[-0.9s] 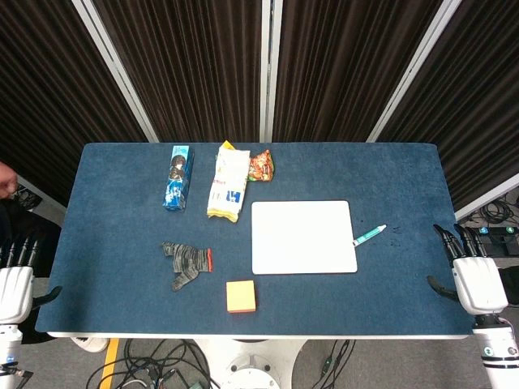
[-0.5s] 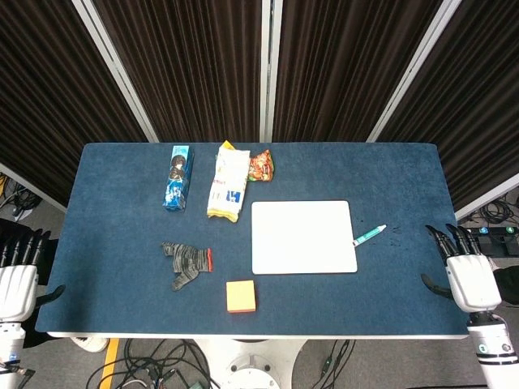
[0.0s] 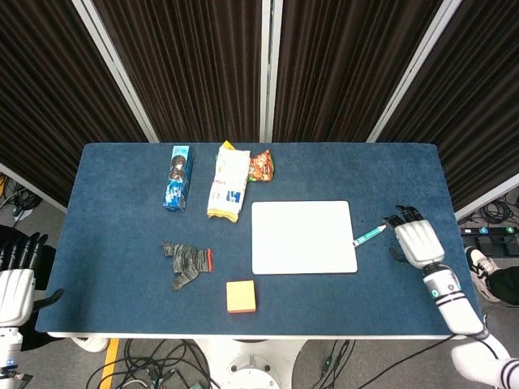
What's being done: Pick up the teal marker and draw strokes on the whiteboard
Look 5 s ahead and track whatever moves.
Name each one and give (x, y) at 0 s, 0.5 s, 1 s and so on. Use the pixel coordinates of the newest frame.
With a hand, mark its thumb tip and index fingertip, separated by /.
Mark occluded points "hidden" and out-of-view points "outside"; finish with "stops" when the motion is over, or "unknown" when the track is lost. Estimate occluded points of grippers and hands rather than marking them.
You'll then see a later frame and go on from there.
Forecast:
teal marker: (370, 235) (370, 235) (370, 235) (369, 235) (358, 229) (314, 220) (296, 222) (290, 225) (299, 228) stops
right robot hand: (389, 249)/(384, 218) (370, 245)/(361, 223) (366, 243)/(358, 224) (362, 241)/(354, 225) (354, 233)/(349, 222) (313, 220)/(313, 211) (295, 223)/(296, 213) (289, 225)/(290, 216) (299, 228)/(300, 219) (303, 230)/(304, 222) (299, 231)/(299, 222)

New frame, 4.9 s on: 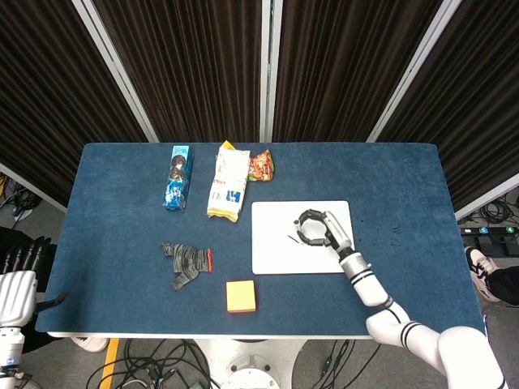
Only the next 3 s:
teal marker: (299, 232) (306, 228) (302, 231) (295, 240) (302, 249) (328, 240) (371, 233)
right robot hand: (298, 231)/(298, 223) (303, 229)/(304, 221) (298, 231)/(299, 223) (291, 241)/(290, 233) (297, 251)/(296, 242) (323, 245)/(322, 234) (367, 241)/(360, 222)

